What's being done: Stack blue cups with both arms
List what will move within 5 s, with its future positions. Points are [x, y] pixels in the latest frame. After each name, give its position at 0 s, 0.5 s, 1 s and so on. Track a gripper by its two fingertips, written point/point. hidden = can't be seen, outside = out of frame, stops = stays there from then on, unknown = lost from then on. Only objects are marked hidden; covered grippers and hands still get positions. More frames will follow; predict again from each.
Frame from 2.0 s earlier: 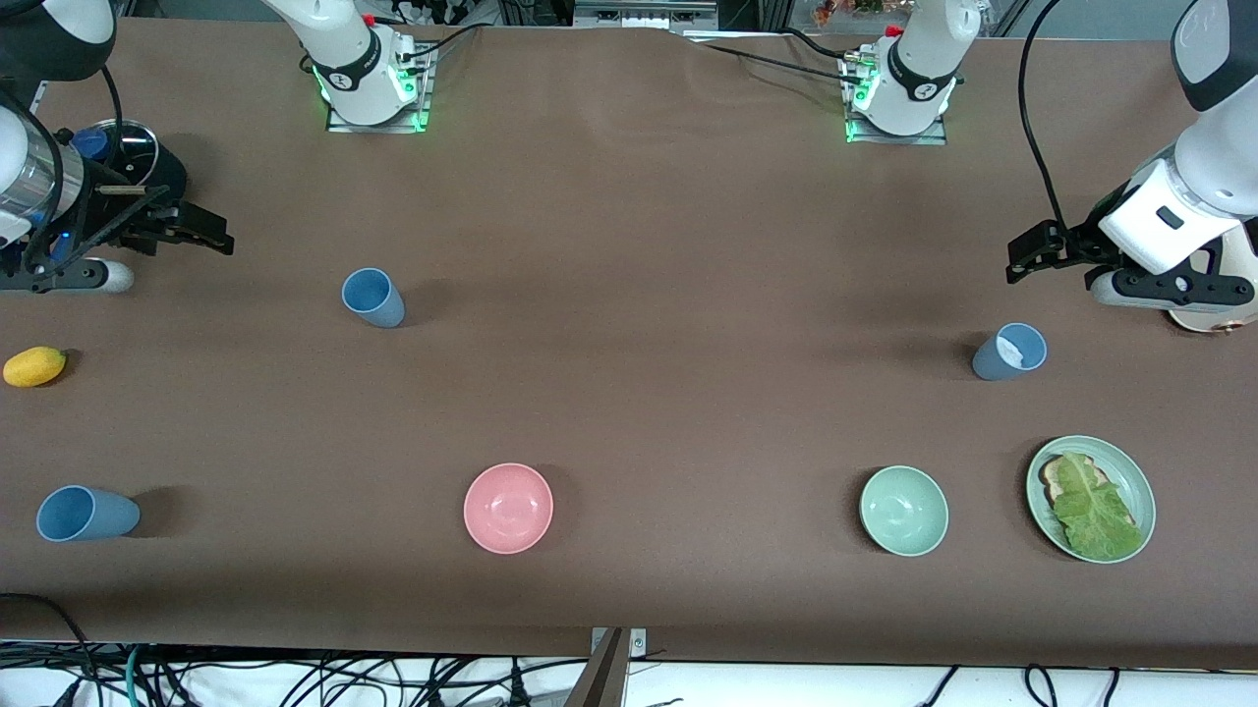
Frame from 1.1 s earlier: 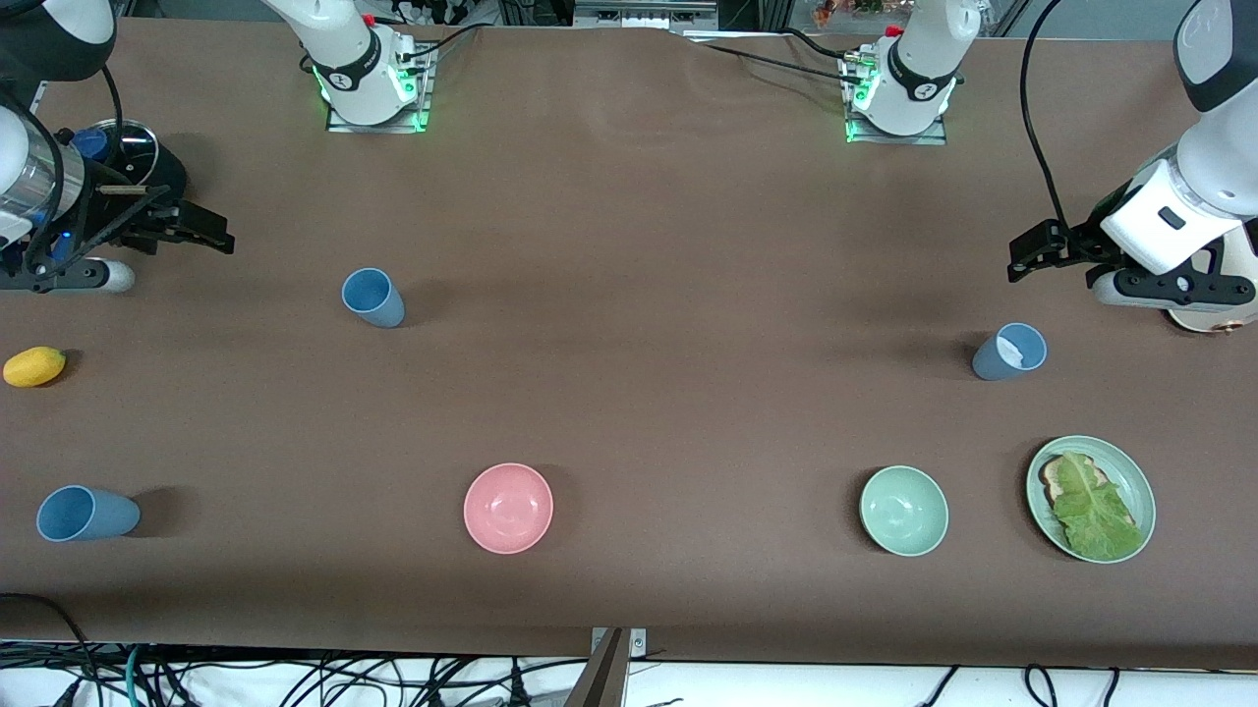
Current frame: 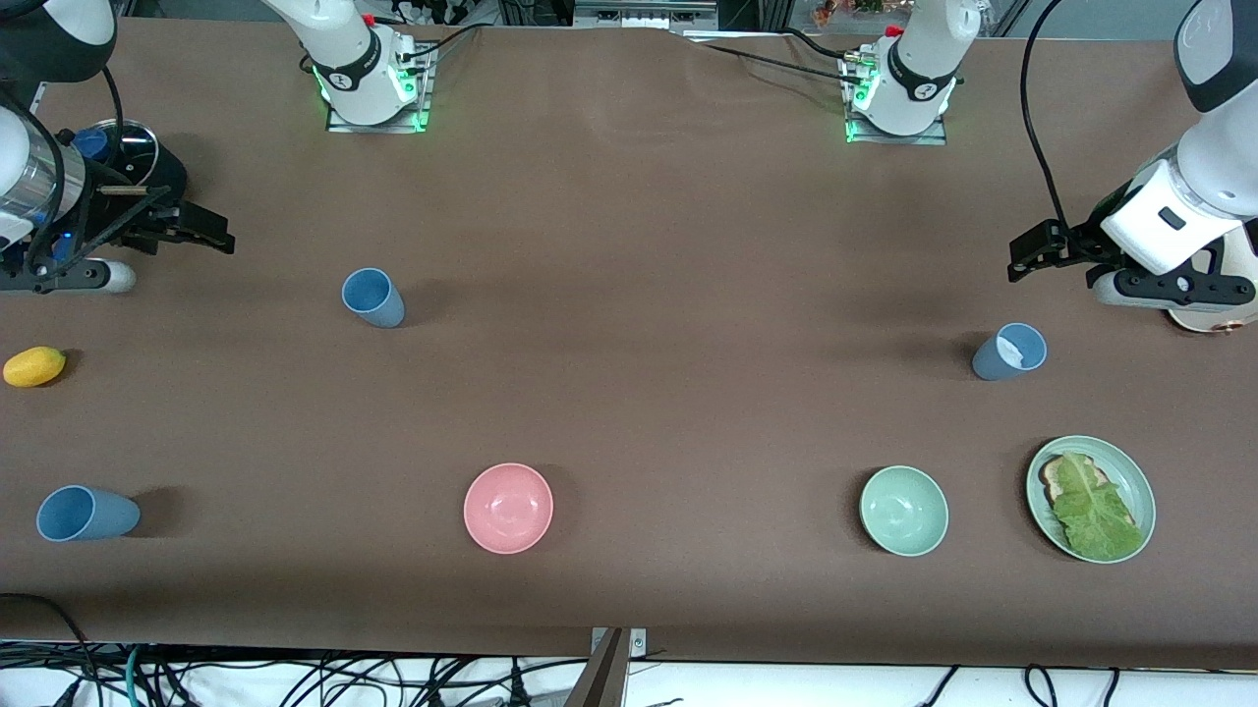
blue cup with white interior: [1008, 352] [1008, 352] [1008, 352] [1008, 352] [1008, 352] [1008, 352] [998, 356] [989, 360] [967, 360] [823, 325] [710, 302]
robot's left gripper: [1012, 273]/[1084, 280] [1012, 273]/[1084, 279] [1005, 277]/[1076, 283] [1018, 286]/[1085, 292] [1066, 321]/[1133, 323] [1022, 340]/[1079, 344] [1016, 348]/[1063, 355] [1028, 351]/[1031, 351] [994, 363]/[995, 364] [848, 326]/[848, 326] [727, 292]/[727, 292]
robot's right gripper: [159, 248]/[229, 247] [159, 248]/[229, 247] [159, 247]/[229, 247] [159, 247]/[229, 246] [159, 247]/[229, 246] [159, 247]/[230, 246] [162, 249]/[232, 248] [166, 251]/[235, 250] [177, 257]/[244, 255] [201, 264]/[266, 261] [263, 301]/[321, 298]

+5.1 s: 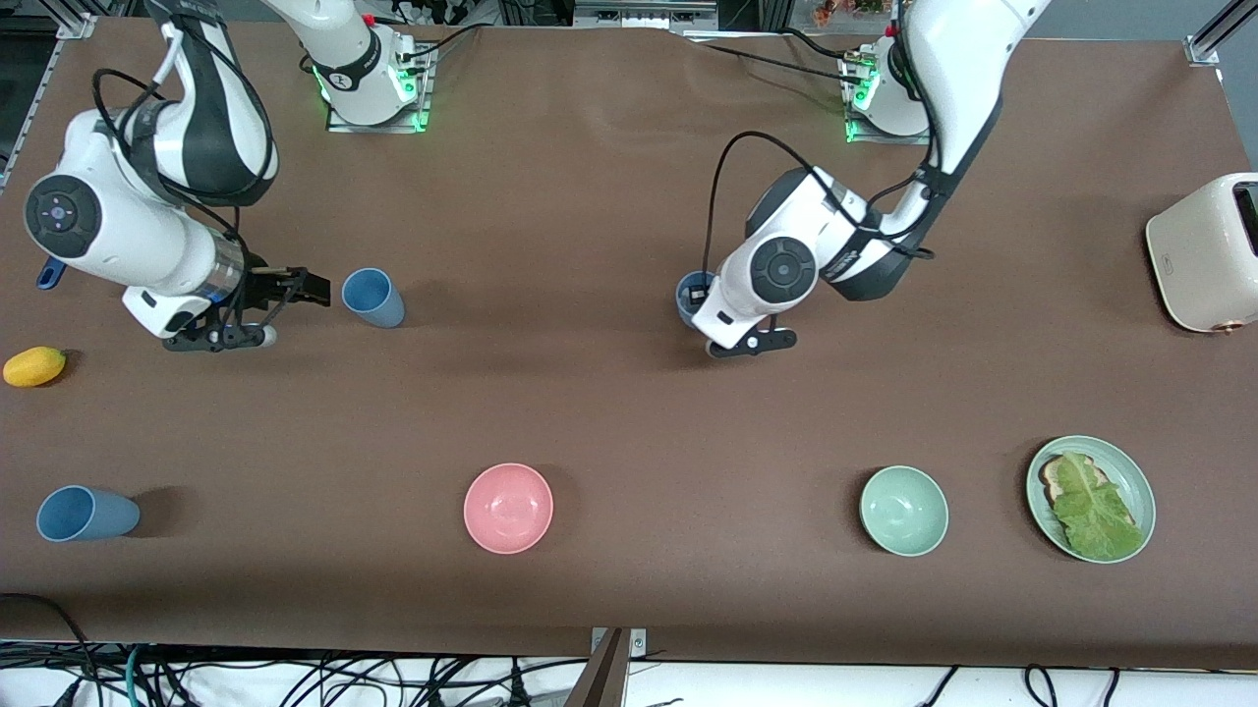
plain blue cup: [374, 297] [374, 297] [373, 297] [371, 297] [371, 295] [373, 293] [375, 291] [375, 291] [383, 292] [477, 290] [594, 280]
robot's left gripper: [720, 292]/[721, 291] [702, 293]/[715, 291] [739, 303]/[795, 293] [894, 298]/[960, 299] [924, 286]/[993, 289] [1011, 292]/[1082, 300] [1033, 291]/[1106, 297] [1031, 300]/[1105, 307] stops
robot's right gripper: [267, 303]/[324, 300] [303, 317]/[355, 313] [313, 310]/[363, 306] [329, 310]/[355, 308] [328, 309]/[357, 307] [314, 291]/[356, 288] [318, 283]/[360, 279] [339, 288]/[353, 287] [352, 290]/[355, 289] [420, 287]/[422, 287] [567, 271]/[570, 272]

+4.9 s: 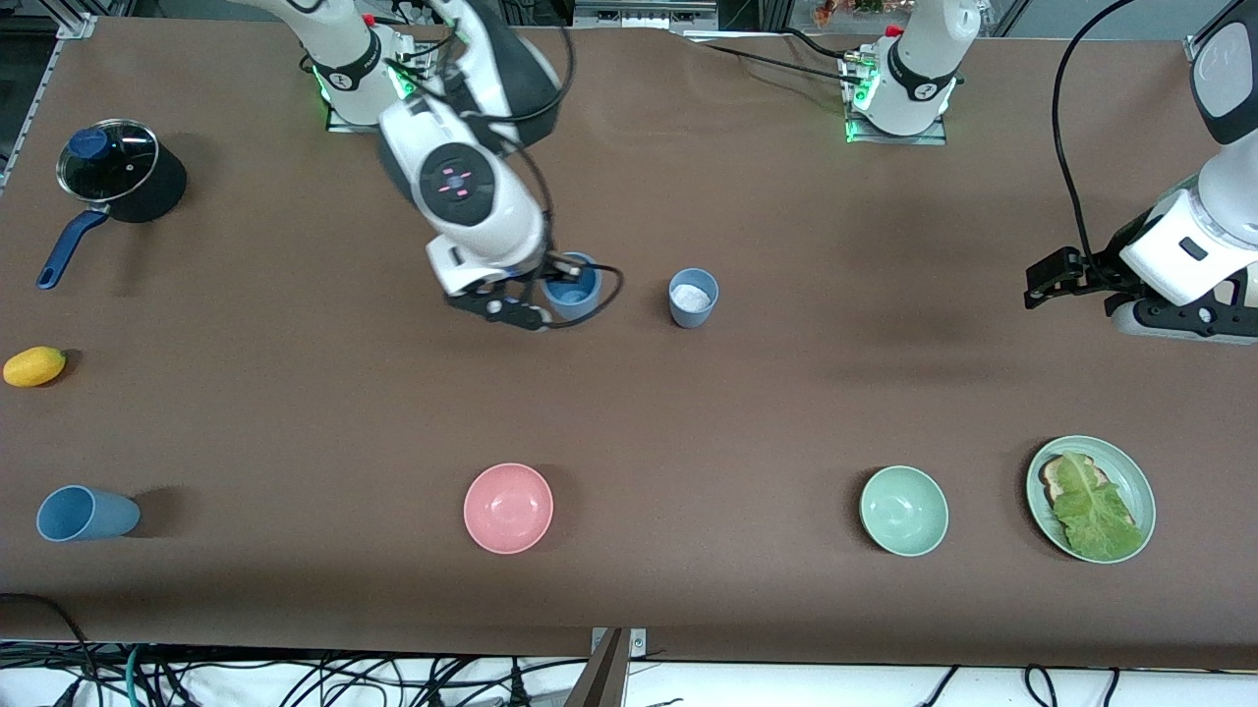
plain blue cup: [572, 285] [681, 259] [703, 251] [700, 263] [700, 272] [697, 281] stops
robot's right gripper: [540, 276]/[543, 277] [657, 243]/[660, 244] [677, 234]/[680, 235] [673, 246]/[676, 247] [677, 256]/[679, 257] [654, 259]/[687, 275] [527, 279]/[589, 295] [366, 263]/[434, 272] [253, 258]/[322, 270] [199, 258]/[263, 272] [159, 259]/[227, 272]

